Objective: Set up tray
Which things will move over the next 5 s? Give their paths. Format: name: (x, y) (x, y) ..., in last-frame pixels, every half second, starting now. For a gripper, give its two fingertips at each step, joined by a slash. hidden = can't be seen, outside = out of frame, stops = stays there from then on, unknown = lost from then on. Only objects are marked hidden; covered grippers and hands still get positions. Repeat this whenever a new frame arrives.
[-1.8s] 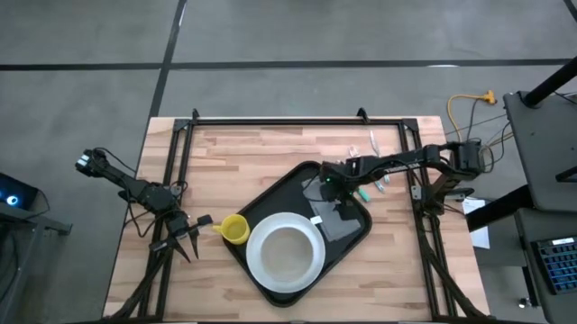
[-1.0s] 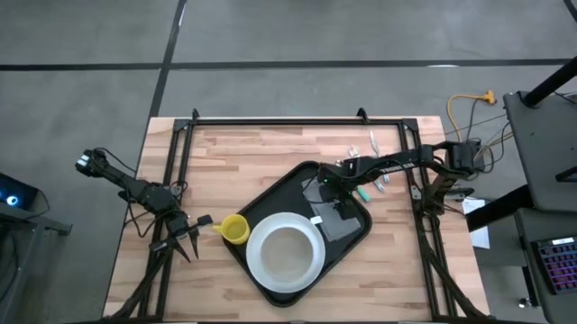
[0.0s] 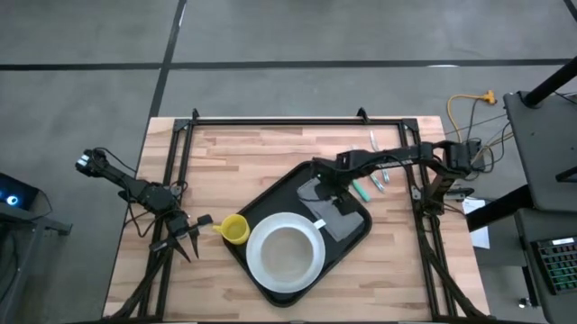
fork with patterned handle: (367, 169) (367, 169) (367, 169) (367, 169) (367, 169) (367, 169) (365, 168) (366, 168) (360, 178) (352, 190) (341, 200)
robot's right gripper: (332, 204)/(326, 193) (321, 198)/(320, 186) (347, 175)/(355, 168) (360, 172)/(369, 165) (361, 177)/(369, 170) (360, 176)/(368, 170) (362, 175)/(367, 172) (367, 173)/(368, 173) (360, 178)/(361, 178) (352, 193)/(352, 192) (339, 201)/(340, 201)

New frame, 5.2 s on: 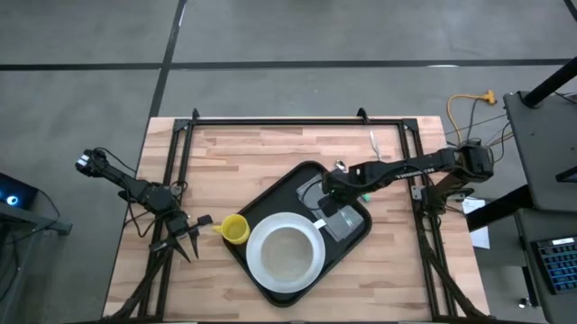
robot's right gripper: (335, 203)/(335, 203) (330, 209)/(331, 209) (331, 207)/(332, 207) (331, 208)/(333, 206) (328, 205)/(330, 202) (329, 197)/(330, 194) (345, 186)/(347, 184) (349, 181)/(351, 179) (353, 178)/(355, 176) stops

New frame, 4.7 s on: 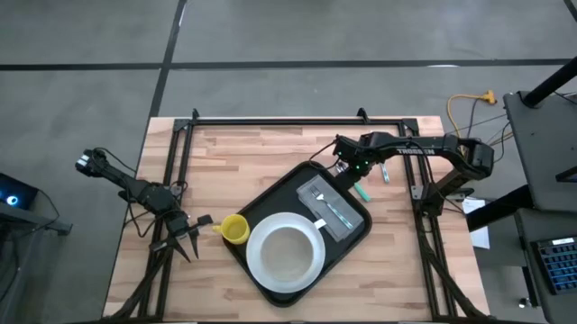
spoon with green handle: (352, 180) (352, 180) (352, 180) (352, 180) (353, 180) (353, 180) (350, 178) (346, 184) (341, 193) (334, 201) (329, 207)
robot's right gripper: (352, 177)/(354, 175) (351, 179)/(355, 175) (354, 185)/(360, 179) (355, 188)/(360, 183) (357, 190)/(362, 186) (360, 189)/(361, 188) (357, 187)/(358, 186) (353, 191)/(354, 190) (350, 202)/(351, 200) (340, 210)/(342, 208) (336, 218)/(338, 217)

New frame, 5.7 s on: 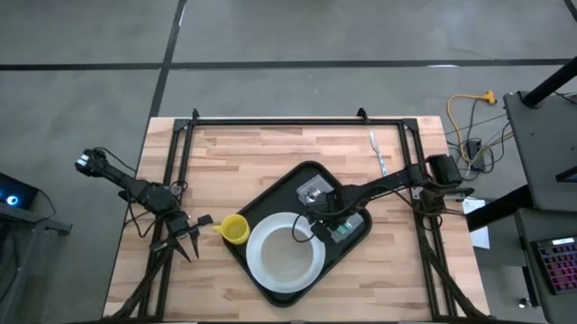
robot's right gripper: (332, 223)/(333, 221) (331, 224)/(335, 221) (327, 226)/(331, 221) (322, 220)/(325, 214) (346, 192)/(351, 187) (362, 181)/(368, 178) (378, 178)/(384, 176) (378, 169)/(384, 167) stops

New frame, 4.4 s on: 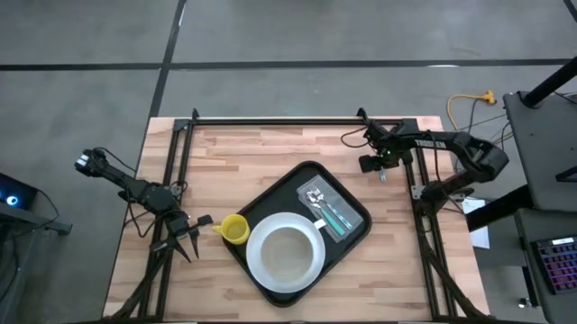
knife with patterned handle: (378, 156) (379, 154) (377, 157) (367, 170) (355, 181) (340, 190) (338, 199) stops
robot's right gripper: (379, 171)/(384, 170) (379, 169)/(384, 168) (380, 170)/(381, 170) (371, 185)/(372, 185) (361, 192)/(361, 192) (349, 201)/(350, 201) (348, 208)/(348, 208) (346, 209)/(346, 209) (346, 210)/(347, 209) (345, 211)/(348, 209) (346, 220)/(349, 217)

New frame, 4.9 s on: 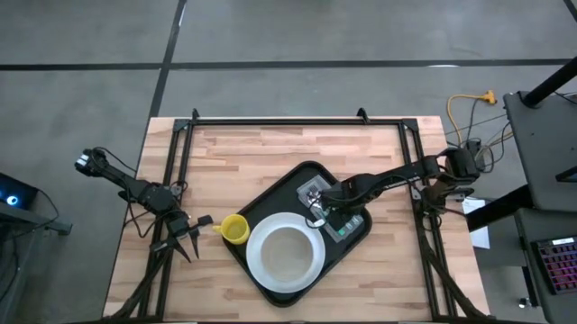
robot's right gripper: (345, 215)/(349, 212) (345, 214)/(348, 211) (342, 213)/(344, 211) (326, 197)/(327, 194) (319, 211)/(320, 207) (342, 188)/(341, 184) (355, 181)/(355, 177) (375, 179)/(375, 175) (378, 182)/(378, 178) (365, 188)/(365, 184) (361, 189)/(361, 186)

